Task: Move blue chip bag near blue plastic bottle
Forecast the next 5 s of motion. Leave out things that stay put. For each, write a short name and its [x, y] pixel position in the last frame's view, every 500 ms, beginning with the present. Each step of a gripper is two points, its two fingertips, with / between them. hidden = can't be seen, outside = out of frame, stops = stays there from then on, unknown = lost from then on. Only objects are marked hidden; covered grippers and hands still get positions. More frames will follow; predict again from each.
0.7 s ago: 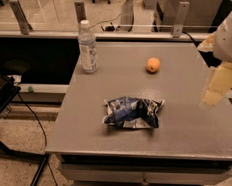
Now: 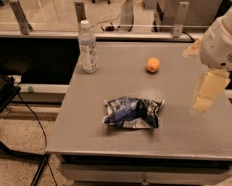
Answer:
blue chip bag: [132, 113] [132, 113] [132, 113] [132, 113] [132, 113] [133, 113] [132, 112] [131, 105] [133, 92] [125, 83] [111, 69]
robot gripper with yellow fingers: [196, 113]/[182, 56] [172, 137]/[152, 77] [153, 149]/[132, 94] [150, 146]/[135, 95] [146, 140]/[144, 100] [143, 131]/[144, 112] [144, 120]/[146, 109] [146, 108]/[147, 98] [148, 93]/[148, 84] [140, 85]/[140, 76] [126, 72]/[128, 63]

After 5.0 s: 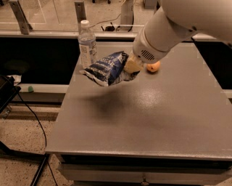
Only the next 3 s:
blue chip bag: [111, 69] [98, 66] [91, 67] [88, 71] [88, 74] stops
robot gripper with yellow fingers: [126, 72]/[128, 63] [112, 68]/[114, 60] [104, 68]/[106, 61] [100, 72]/[102, 65] [104, 75]/[108, 61] [113, 75]/[123, 51] [129, 71]/[150, 35]

